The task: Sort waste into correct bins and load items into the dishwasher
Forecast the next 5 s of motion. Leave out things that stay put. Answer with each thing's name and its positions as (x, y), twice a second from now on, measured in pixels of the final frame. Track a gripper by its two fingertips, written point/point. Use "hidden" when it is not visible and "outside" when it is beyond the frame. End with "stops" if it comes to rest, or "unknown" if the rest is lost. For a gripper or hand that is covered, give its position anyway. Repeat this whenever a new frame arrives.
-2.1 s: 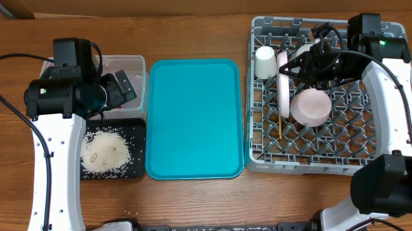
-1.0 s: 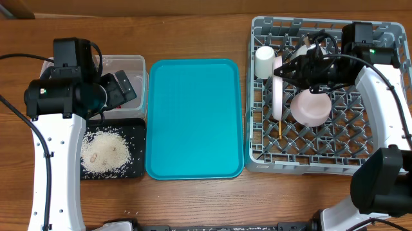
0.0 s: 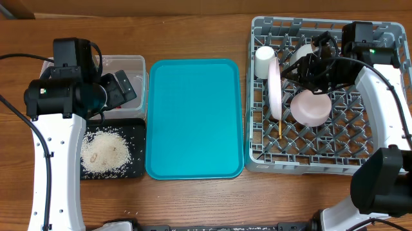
robot's right gripper: (282, 75)/(287, 79) (285, 63)/(292, 68) (281, 50)/(314, 54) (289, 53)/(324, 57) (289, 53)/(324, 57) (319, 50)/(362, 55) (346, 112)/(396, 109) (304, 124)/(341, 117) (291, 130)/(322, 124) (287, 133)/(317, 128) (285, 134)/(318, 127)

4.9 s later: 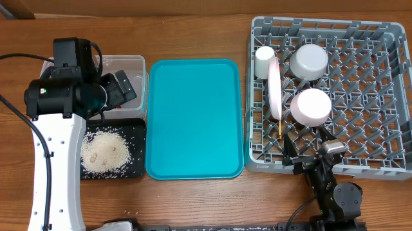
robot's left gripper: (96, 107)/(129, 90) (96, 107)/(129, 90) (96, 107)/(129, 90) (89, 108)/(124, 90) (85, 129)/(121, 111) (93, 119)/(125, 110) (101, 130)/(133, 124) (108, 136)/(139, 131) (106, 137)/(140, 134) stops

